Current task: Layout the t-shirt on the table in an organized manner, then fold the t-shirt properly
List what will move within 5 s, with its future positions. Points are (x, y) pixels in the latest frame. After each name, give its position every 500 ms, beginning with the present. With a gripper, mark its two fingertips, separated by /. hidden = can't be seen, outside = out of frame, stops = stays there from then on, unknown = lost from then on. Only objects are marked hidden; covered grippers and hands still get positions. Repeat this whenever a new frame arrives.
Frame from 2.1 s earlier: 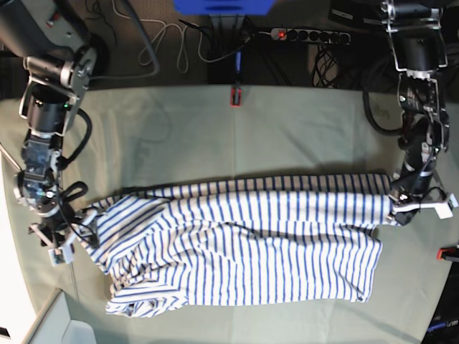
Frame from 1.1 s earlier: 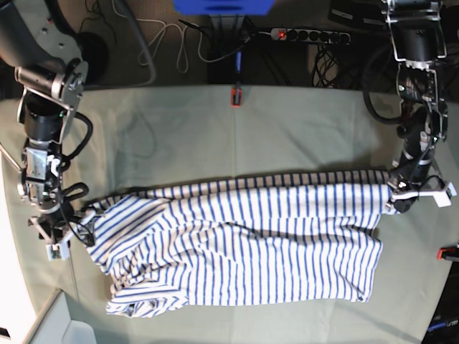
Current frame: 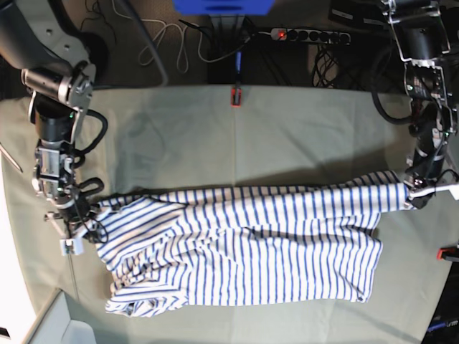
blue and white striped t-shirt: (244, 246) (243, 245) (245, 246) (248, 245) (247, 245) (243, 236) (240, 223) (240, 223) (240, 223) (239, 220) (237, 219)
robot's left gripper: (419, 204)/(418, 205) (417, 202)/(416, 203) (426, 192)/(425, 193) (427, 191)/(427, 192) (427, 190)/(427, 191) (426, 177)/(426, 178) (426, 171)/(426, 172) (426, 171)/(426, 171) (426, 171)/(426, 171) (427, 182)/(426, 183) (424, 163)/(424, 164)
robot's right gripper: (99, 239)/(98, 239) (84, 223)/(83, 223) (108, 241)/(87, 242) (127, 225)/(107, 225) (102, 249)/(99, 249) (89, 196)/(86, 197) (111, 143)/(94, 148) (110, 162)/(83, 169) (98, 158)/(96, 158) (80, 174)/(78, 175) (51, 159)/(50, 159)

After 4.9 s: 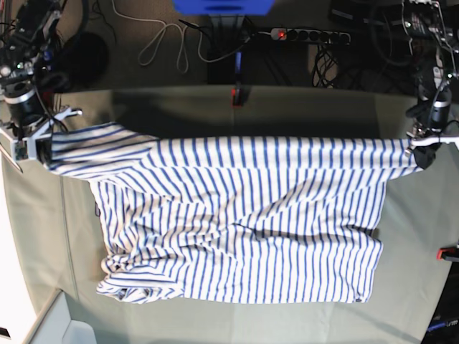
blue and white striped t-shirt: (237, 216) (235, 229) stops
robot's left gripper: (424, 163)/(424, 164) (401, 211)/(400, 212) (397, 220)/(385, 239) (402, 178)/(393, 198) (397, 184)/(390, 205) (381, 199)/(371, 219) (381, 215)/(369, 235) (368, 200)/(356, 220) (391, 179)/(380, 199) (413, 165)/(403, 186) (397, 211)/(382, 231)
robot's right gripper: (50, 161)/(49, 161) (72, 190)/(71, 190) (66, 209)/(64, 210) (67, 208)/(66, 208) (68, 208)/(66, 208) (68, 208)/(66, 208) (68, 208)/(66, 208) (68, 208)/(66, 208) (68, 208)/(66, 208) (74, 207)/(72, 208) (79, 203)/(77, 203)

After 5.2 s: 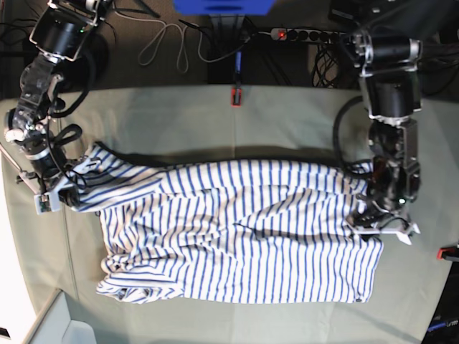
robot's left gripper: (378, 210)/(361, 228) (380, 196)/(361, 213) (392, 178)/(376, 197) (395, 175)/(386, 186) (399, 169)/(383, 192) (395, 165)/(385, 179) (402, 174)/(391, 192) (402, 167)/(389, 185) (398, 156)/(386, 174) (397, 168)/(389, 180) (393, 174)/(392, 176)

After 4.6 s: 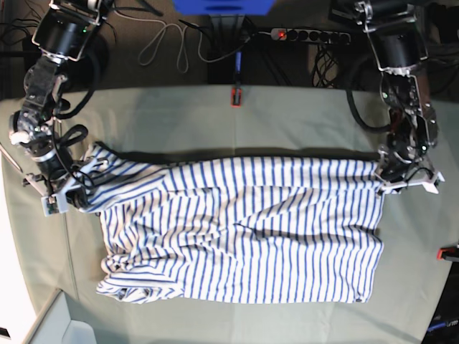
blue and white striped t-shirt: (237, 229) (238, 229) (238, 226) (238, 232) (235, 276) (229, 324) (225, 297) (221, 251) (224, 220) (225, 206) (225, 210)
robot's left gripper: (397, 169)/(388, 182) (393, 175)/(392, 176) (426, 182)/(426, 183) (441, 167)/(440, 168) (411, 315)/(410, 315) outside outside (405, 199)/(405, 200) (426, 151)/(426, 152) (421, 127)/(420, 127) (415, 130)/(414, 131)
robot's right gripper: (86, 204)/(85, 204) (86, 204)/(85, 205) (46, 201)/(44, 202) (37, 193)/(35, 193) (42, 311)/(41, 311) outside outside (35, 191)/(34, 192) (34, 137)/(33, 137) (39, 115)/(38, 115) (44, 122)/(43, 122)

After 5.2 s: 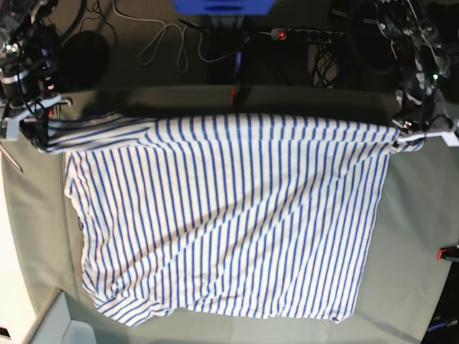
blue and white striped t-shirt: (224, 212) (223, 227) (222, 237) (221, 239) (222, 240) (222, 240) (222, 240) (223, 239) (216, 270) (220, 238) (218, 206)
robot's left gripper: (412, 140)/(411, 141) (395, 205)/(394, 206) (388, 238)/(388, 239) (385, 241)/(382, 245) (401, 209)/(385, 230) (391, 177)/(376, 198) (379, 189)/(374, 195) (379, 186)/(378, 188) (398, 245)/(396, 247) (401, 202)/(400, 204) (391, 146)/(390, 148)
robot's right gripper: (44, 143)/(43, 143) (69, 194)/(68, 194) (66, 231)/(65, 231) (74, 246)/(72, 246) (63, 237)/(40, 237) (80, 198)/(57, 200) (84, 183)/(62, 184) (80, 176)/(77, 176) (36, 235)/(34, 235) (51, 193)/(48, 193) (54, 133)/(51, 134)

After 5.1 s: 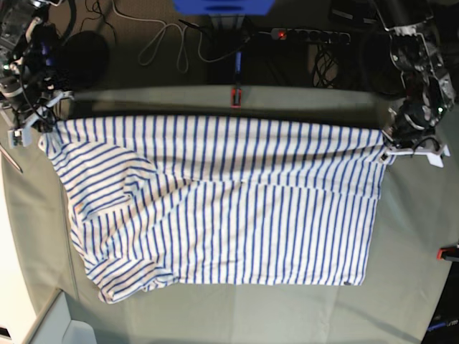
blue and white striped t-shirt: (218, 200) (217, 184) (217, 180) stops
robot's left gripper: (393, 144)/(392, 145) (403, 121)/(402, 123) (404, 120)/(401, 124) (428, 134)/(417, 149) (449, 184)/(432, 215) (428, 215)/(411, 250) (406, 227)/(378, 249) (390, 229)/(357, 243) (376, 226)/(360, 232) (360, 232)/(359, 232) (352, 241)/(351, 241)
robot's right gripper: (51, 128)/(48, 129) (47, 115)/(44, 115) (54, 110)/(47, 111) (27, 129)/(10, 130) (68, 229)/(46, 230) (99, 247)/(80, 245) (100, 230)/(81, 228) (100, 218)/(92, 217) (100, 219)/(92, 218) (99, 219)/(92, 218) (93, 223)/(90, 222)

